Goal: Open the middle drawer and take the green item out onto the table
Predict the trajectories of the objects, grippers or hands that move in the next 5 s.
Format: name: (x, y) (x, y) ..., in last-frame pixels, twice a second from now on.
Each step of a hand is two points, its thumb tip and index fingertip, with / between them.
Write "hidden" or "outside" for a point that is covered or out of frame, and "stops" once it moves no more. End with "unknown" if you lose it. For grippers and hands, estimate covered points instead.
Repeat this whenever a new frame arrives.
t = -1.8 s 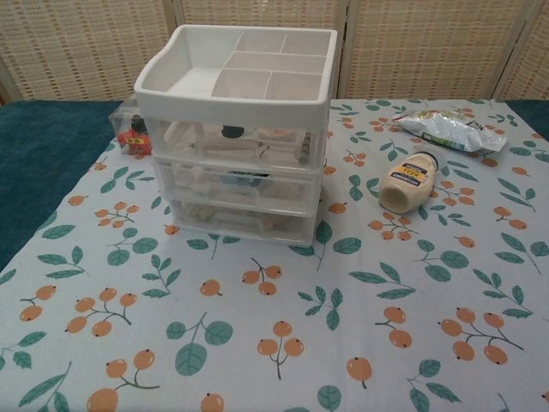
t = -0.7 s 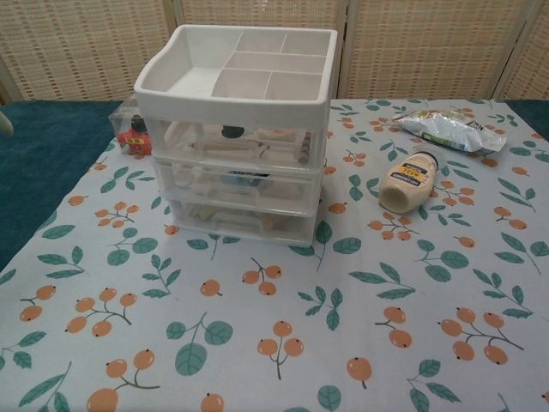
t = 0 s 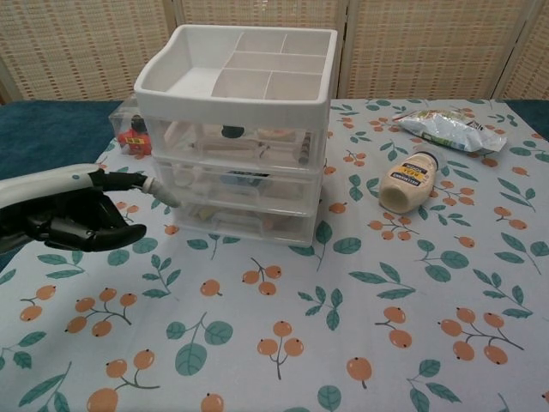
clear plastic middle drawer: (237, 186) (237, 186) (237, 186) (237, 186) (237, 186) (238, 187) (239, 188) (238, 190) (235, 196) stops
five-fingered robot hand: (144, 229)/(178, 205) (196, 229)/(221, 208) (221, 222)/(242, 204) (230, 214)/(250, 199) (237, 212)/(256, 199) (242, 212)/(261, 201) (244, 212)/(262, 203) (242, 217)/(261, 207) (234, 227)/(255, 215) (226, 230)/(249, 217) (200, 239)/(228, 219)

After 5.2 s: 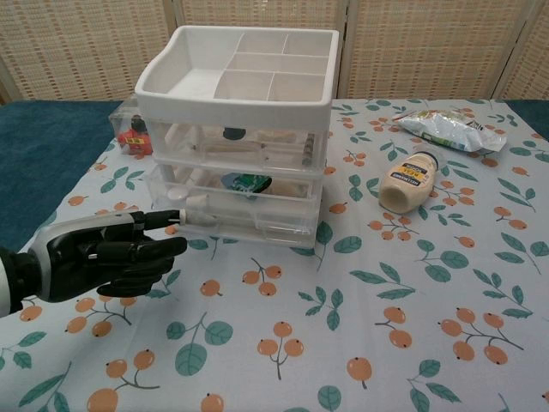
clear plastic middle drawer: (233, 198) (233, 198) (233, 198) (233, 198) (232, 201) (226, 212) (221, 220) (217, 225) stops
green toy tank: (249, 184) (249, 184) (249, 184) (249, 184) (247, 188) (243, 203) (238, 214) (235, 220) stops
five-fingered robot hand: (185, 244)/(215, 221) (142, 215)/(173, 194) (157, 203)/(187, 169) (173, 213)/(199, 185) (174, 209)/(201, 201) (164, 222)/(189, 221) (155, 233)/(181, 234) (147, 243)/(176, 240) (144, 248)/(183, 224) (148, 231)/(198, 186) (164, 199)/(209, 156)

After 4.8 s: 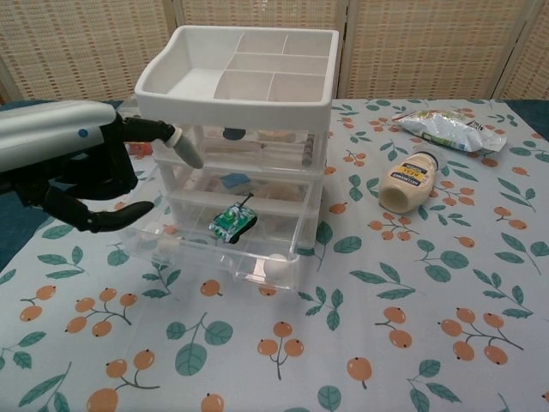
five-fingered robot hand: (153, 205)/(201, 167) (181, 189)/(222, 141) (208, 199)/(252, 158) (218, 207)/(264, 174) (223, 211)/(269, 188) (228, 213)/(273, 199) (211, 213)/(266, 188) (204, 218)/(261, 195) (207, 227)/(265, 207) (211, 232)/(263, 211) (215, 235)/(259, 212)

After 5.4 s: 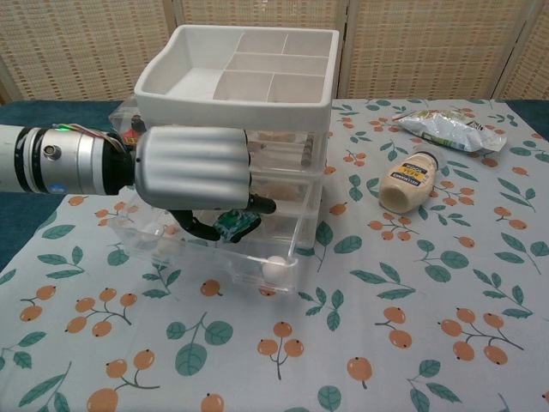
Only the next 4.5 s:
green toy tank: (237, 223) (233, 214) (209, 186) (142, 211) (135, 294) (139, 310) (140, 318) (141, 327) stops
five-fingered robot hand: (219, 236)/(261, 212) (214, 229)/(257, 201) (191, 209)/(234, 169) (123, 238)/(166, 191) (114, 315)/(161, 273) (119, 329)/(165, 291) (120, 326)/(167, 284) (112, 291)/(155, 241) (81, 191)/(108, 141) outside

